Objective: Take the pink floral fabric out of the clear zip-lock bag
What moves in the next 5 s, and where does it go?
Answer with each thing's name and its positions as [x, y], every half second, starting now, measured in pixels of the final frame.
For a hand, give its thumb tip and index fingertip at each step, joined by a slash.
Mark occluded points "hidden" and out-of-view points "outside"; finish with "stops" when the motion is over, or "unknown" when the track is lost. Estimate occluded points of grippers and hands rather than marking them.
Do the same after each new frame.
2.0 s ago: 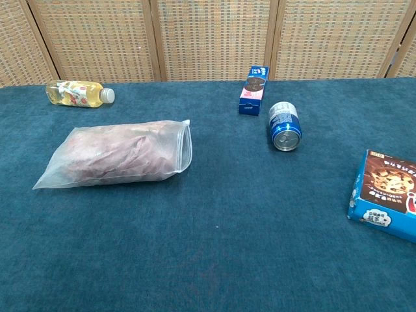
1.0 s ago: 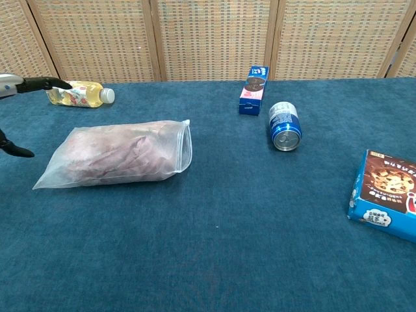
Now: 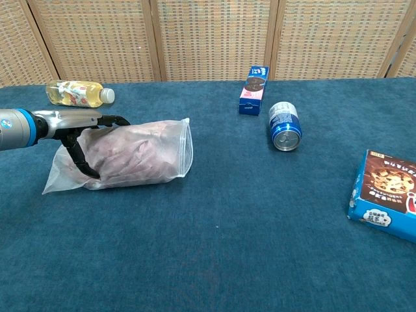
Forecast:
clear zip-lock bag: [122, 156] [123, 138] [152, 86] [211, 65] [227, 45] [248, 43] [262, 39] [270, 34] [272, 27] [272, 25] [269, 21]
pink floral fabric: [123, 155] [124, 138] [151, 87] [209, 67] [224, 47] [243, 45] [257, 41] [265, 36] [268, 29] [269, 27] [267, 22]
left robot hand: [99, 177]/[131, 126] [114, 149]/[126, 114] [136, 104]/[145, 64] [188, 87]/[197, 42] [202, 66]/[212, 19] [222, 63]/[233, 14] [234, 59]/[244, 10] [242, 55]/[250, 6] [246, 50]/[252, 2] [248, 48]/[254, 0] [248, 45]/[252, 0]
right robot hand: outside outside outside outside outside outside [359, 6]/[356, 0] [331, 7]/[331, 0] [316, 14]/[316, 0] [307, 13]/[307, 0] outside

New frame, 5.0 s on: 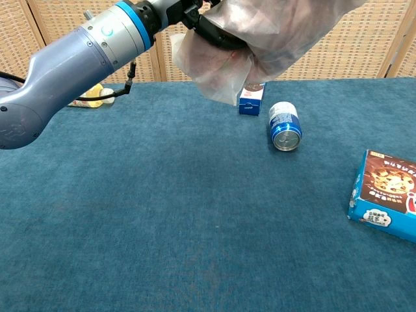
clear zip-lock bag: [269, 21] [266, 19] [256, 21] [267, 48] [290, 69] [285, 69] [270, 74] [266, 74] [261, 77] [256, 78] [253, 79]
pink floral fabric: [267, 22] [266, 19] [256, 19] [267, 45] [290, 66] [285, 65] [271, 68] [267, 69] [261, 72] [256, 73] [254, 73]
left robot hand: [248, 45]/[252, 0] [237, 48]/[234, 3] [199, 40]/[196, 0] [154, 43]/[169, 3] [136, 75]/[165, 26] [145, 107]/[175, 72] [167, 116]/[193, 92] [187, 122]/[205, 109] [203, 123]/[216, 111] [205, 127]/[214, 119] [202, 128]/[210, 121]

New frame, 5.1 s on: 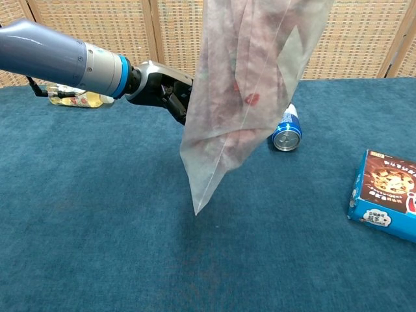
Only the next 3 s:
clear zip-lock bag: [252, 79] [252, 78] [241, 83] [196, 102] [125, 124] [77, 129] [75, 129]
pink floral fabric: [254, 73] [254, 72] [250, 72] [258, 76] [294, 99] [319, 127] [311, 147]
left robot hand: [202, 128]/[209, 122] [199, 125]/[207, 120] [170, 115]/[176, 108] [113, 102]/[118, 93] [52, 95]/[55, 88] [15, 90]/[18, 84] outside
right robot hand: outside outside outside [310, 27]/[317, 14] [338, 53]/[350, 42] [363, 64]/[376, 56] outside

